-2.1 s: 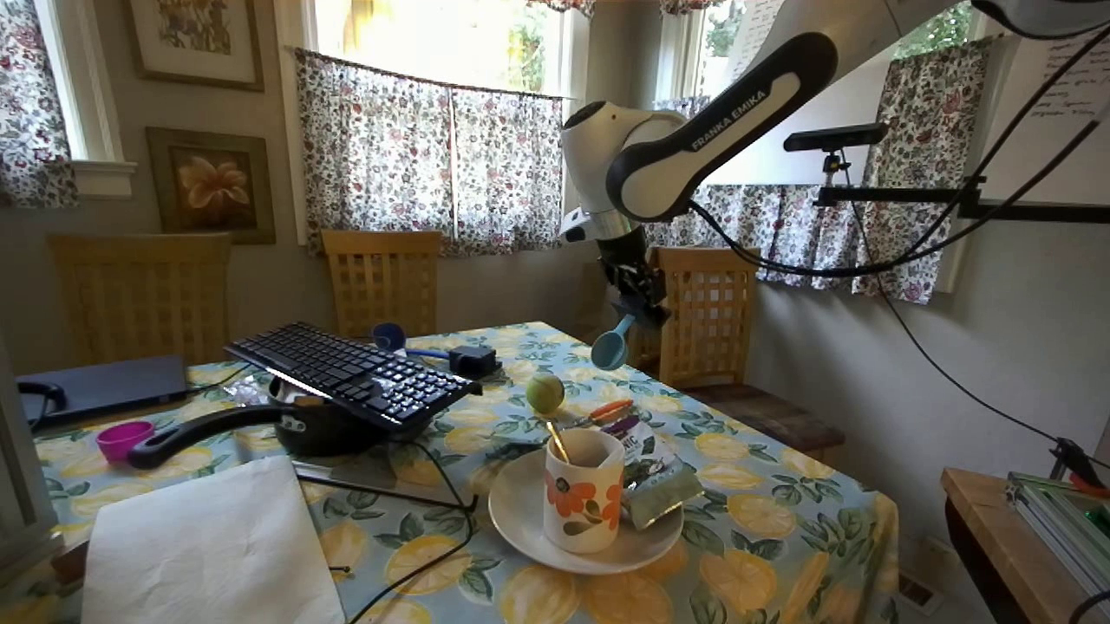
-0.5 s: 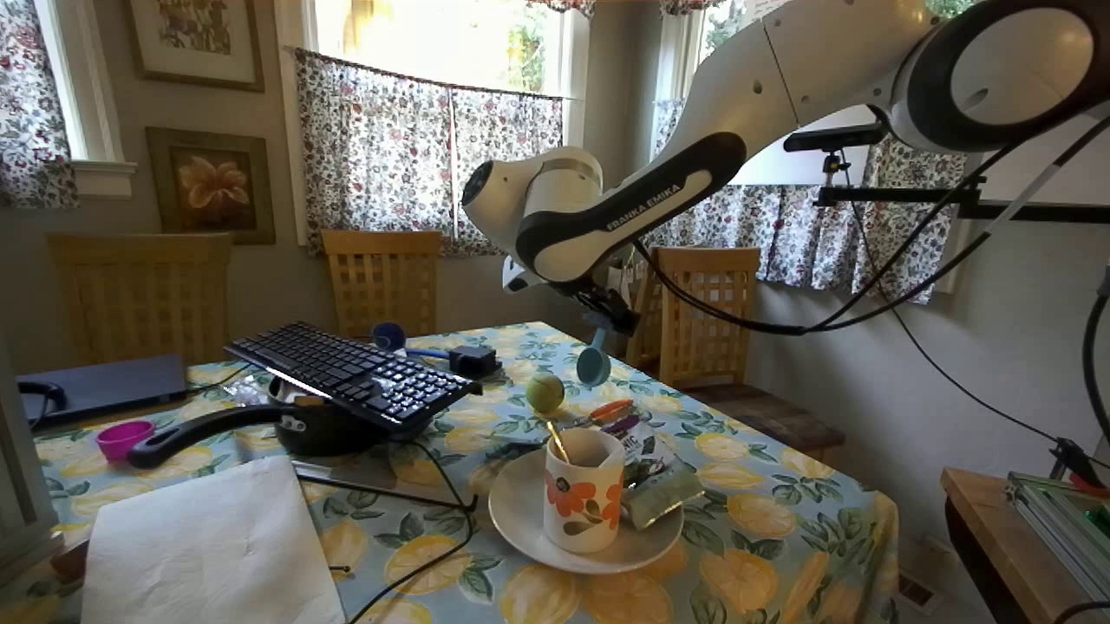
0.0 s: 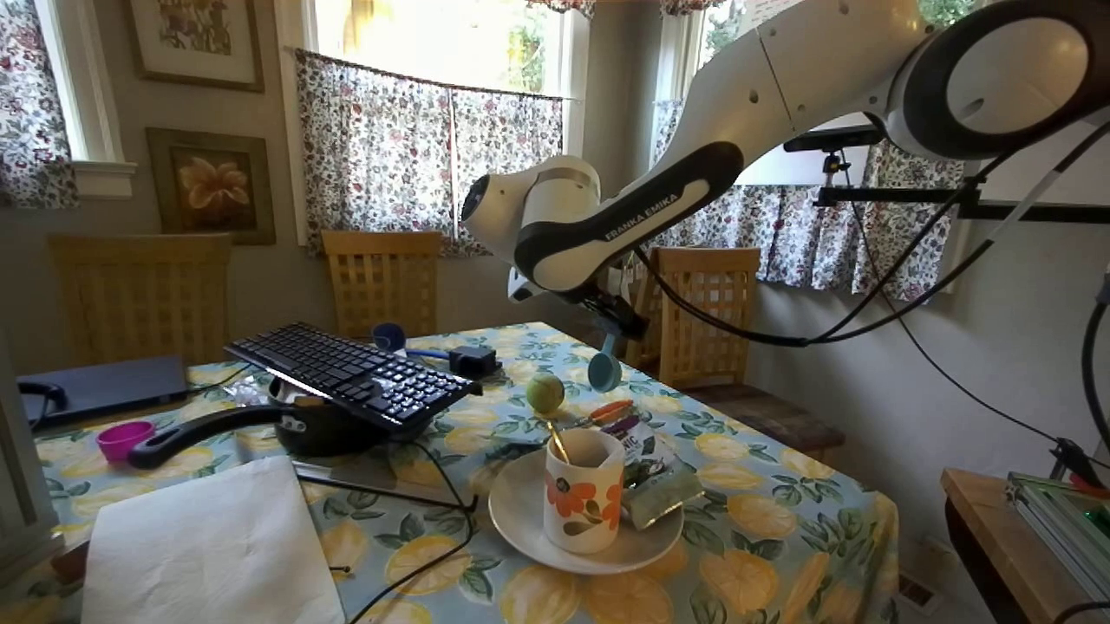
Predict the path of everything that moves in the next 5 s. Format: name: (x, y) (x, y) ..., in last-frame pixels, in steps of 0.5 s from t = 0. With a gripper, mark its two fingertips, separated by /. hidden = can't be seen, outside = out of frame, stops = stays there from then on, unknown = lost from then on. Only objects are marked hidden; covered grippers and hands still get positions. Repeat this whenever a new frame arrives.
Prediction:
blue scoop with black grip block: (610, 345) (609, 348) (599, 353) (589, 358) (571, 366) (553, 374) (527, 383) (494, 397) (465, 409) (466, 409) (475, 406)
tennis ball: (545, 393) (545, 393) (545, 393) (545, 393) (540, 396) (520, 406) (492, 419) (458, 438) (429, 454) stops
gripper: (612, 314)/(632, 323) (614, 314)/(631, 327) (612, 319)/(629, 332) (596, 326)/(613, 339) (579, 331)/(596, 344) (566, 338)/(583, 350) (539, 345)/(558, 358) (512, 360)/(534, 373) (482, 378)/(504, 393) (482, 378)/(504, 392) (482, 375)/(510, 383)

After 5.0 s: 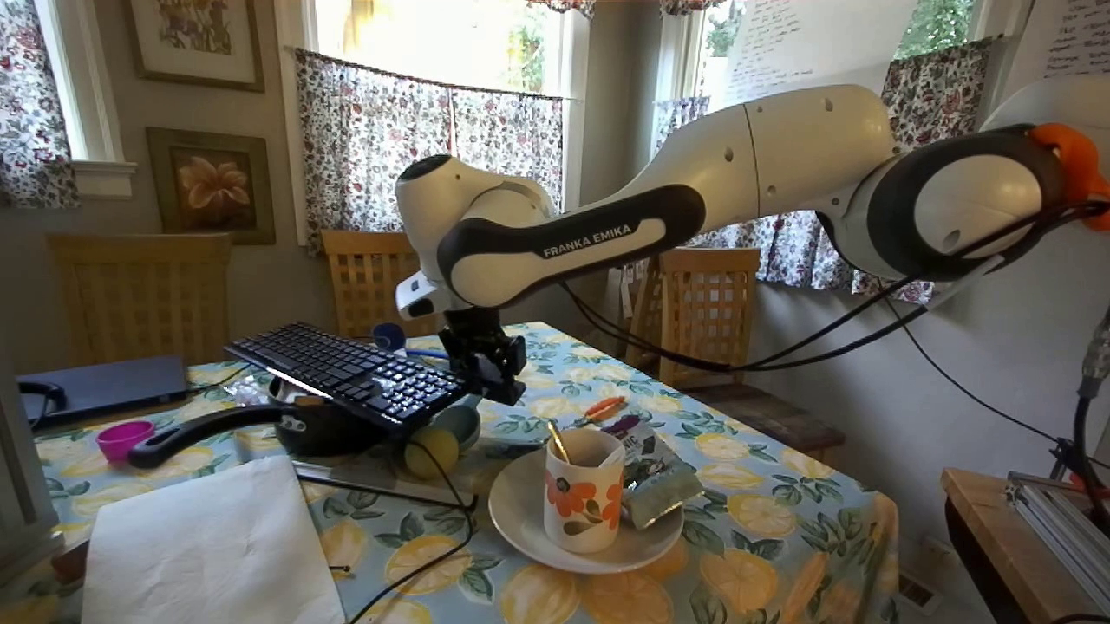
blue scoop with black grip block: (475, 406) (466, 404) (463, 401) (463, 396) (463, 391) (457, 395) (454, 410) (456, 416) (482, 419) (508, 421) (516, 421)
tennis ball: (432, 454) (427, 455) (425, 456) (425, 456) (425, 456) (425, 456) (430, 458) (446, 463) (450, 463) (454, 463) (441, 459)
gripper: (482, 375)/(510, 383) (466, 374)/(496, 382) (469, 358)/(498, 365) (478, 344)/(504, 355) (477, 345)/(502, 357) (467, 350)/(493, 364) (462, 374)/(490, 388) (454, 382)/(486, 395) (478, 384)/(512, 390) (494, 383)/(530, 387) (518, 377)/(553, 385)

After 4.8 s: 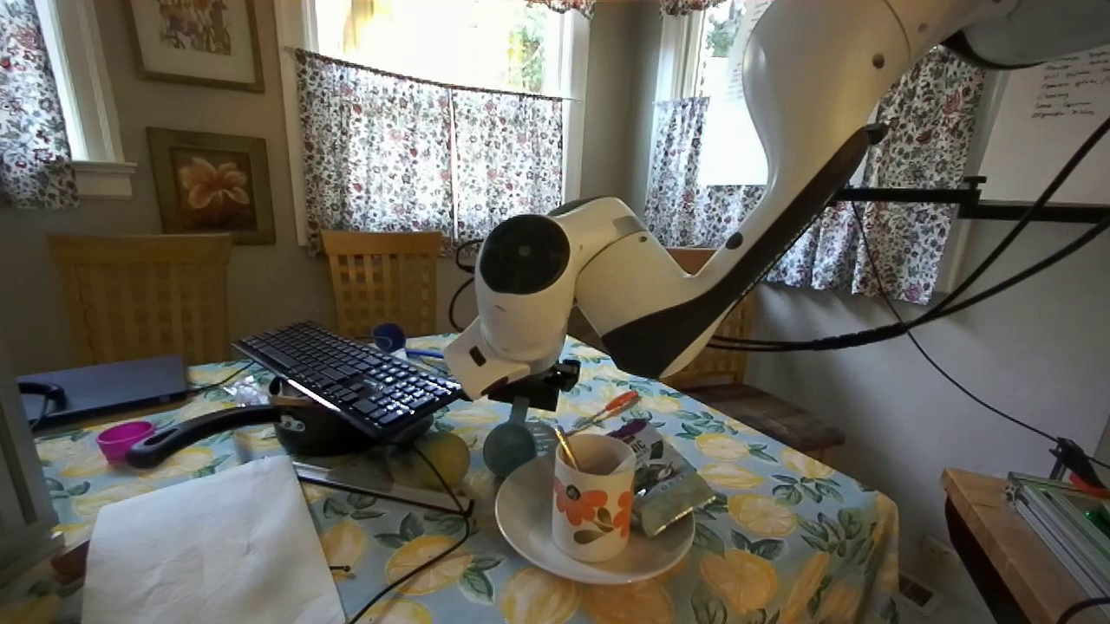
blue scoop with black grip block: (515, 423) (518, 419) (510, 416) (496, 416) (486, 421) (471, 426) (455, 428) (437, 435) (422, 447) (411, 462) (402, 475)
tennis ball: (442, 459) (438, 459) (435, 459) (435, 459) (427, 465) (415, 472) (406, 477) (404, 482) (400, 489) (390, 499) (382, 507)
black keyboard: (347, 376) (347, 376) (347, 376) (347, 376) (347, 376) (343, 376) (339, 377) (337, 379) (331, 380) (321, 382) (313, 383)
black pan: (303, 421) (303, 421) (303, 421) (303, 421) (303, 421) (303, 421) (303, 420) (298, 418) (291, 416) (284, 413) (277, 411)
metal scraper with dark handle: (375, 477) (375, 477) (375, 477) (375, 477) (374, 479) (372, 483) (369, 486) (367, 488) (364, 491) (359, 494) (356, 497)
gripper: (505, 380)/(541, 386) (528, 374)/(563, 384) (512, 365)/(543, 379) (499, 370)/(529, 386) (491, 375)/(522, 391) (470, 376)/(504, 392) (449, 377)/(486, 392) (430, 380)/(468, 396) (406, 391)/(447, 404) (384, 403)/(427, 414) (400, 445)/(440, 455)

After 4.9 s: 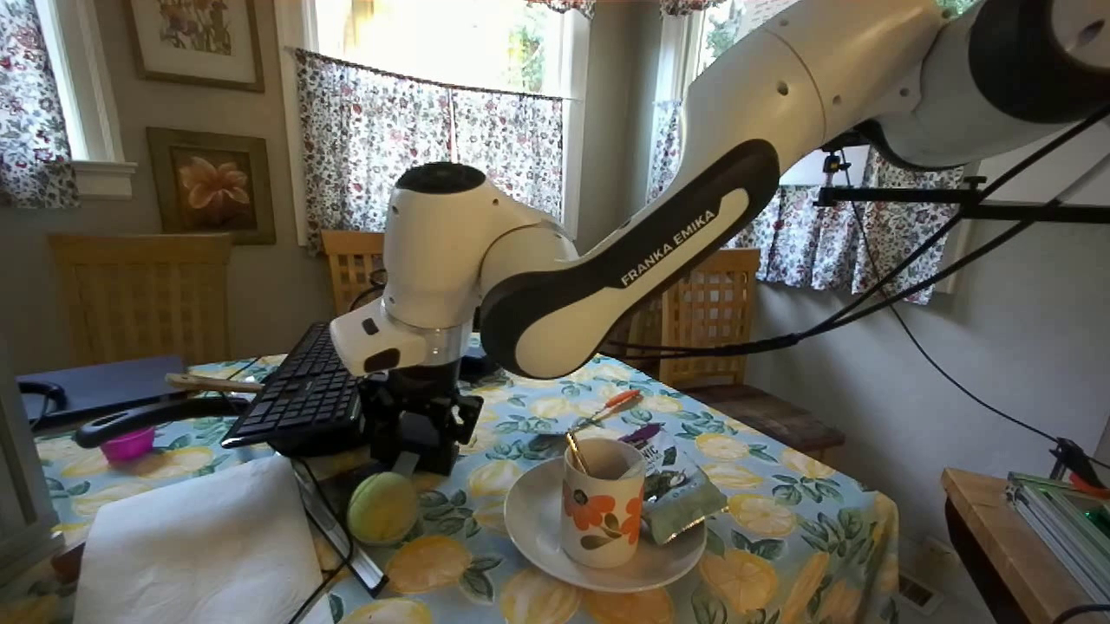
blue scoop with black grip block: (401, 475) (407, 473) (406, 471) (410, 471) (437, 459) (464, 442) (478, 427) (492, 406) (502, 393) (507, 388) (520, 360)
tennis ball: (382, 508) (386, 504) (383, 501) (391, 502) (422, 489) (451, 469) (466, 448) (477, 416) (482, 397) (485, 388) (497, 354)
gripper: (395, 438)/(436, 449) (410, 447)/(448, 460) (410, 441)/(447, 455) (409, 446)/(448, 458) (432, 441)/(471, 453) (464, 414)/(502, 425) (472, 417)/(510, 426) (495, 385)/(527, 394) (515, 378)/(541, 388) (521, 381)/(545, 390) (546, 352)/(560, 360)

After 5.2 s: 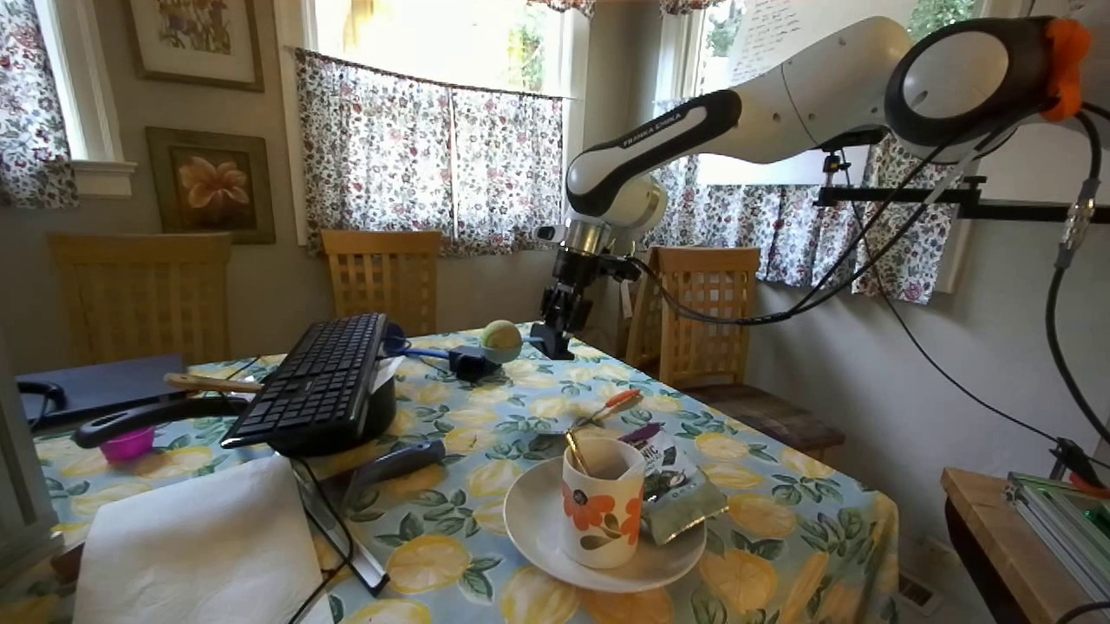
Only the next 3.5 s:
blue scoop with black grip block: (525, 348) (528, 354) (531, 361) (553, 367) (567, 371) stops
tennis ball: (501, 340) (504, 349) (506, 359) (532, 371) (548, 375) stops
gripper: (549, 344)/(562, 352) (555, 350)/(566, 359) (554, 354)/(565, 364) (572, 359)/(586, 368) (579, 362)/(598, 370) (578, 368)/(598, 376) (571, 356)/(598, 370) (583, 350)/(614, 357)

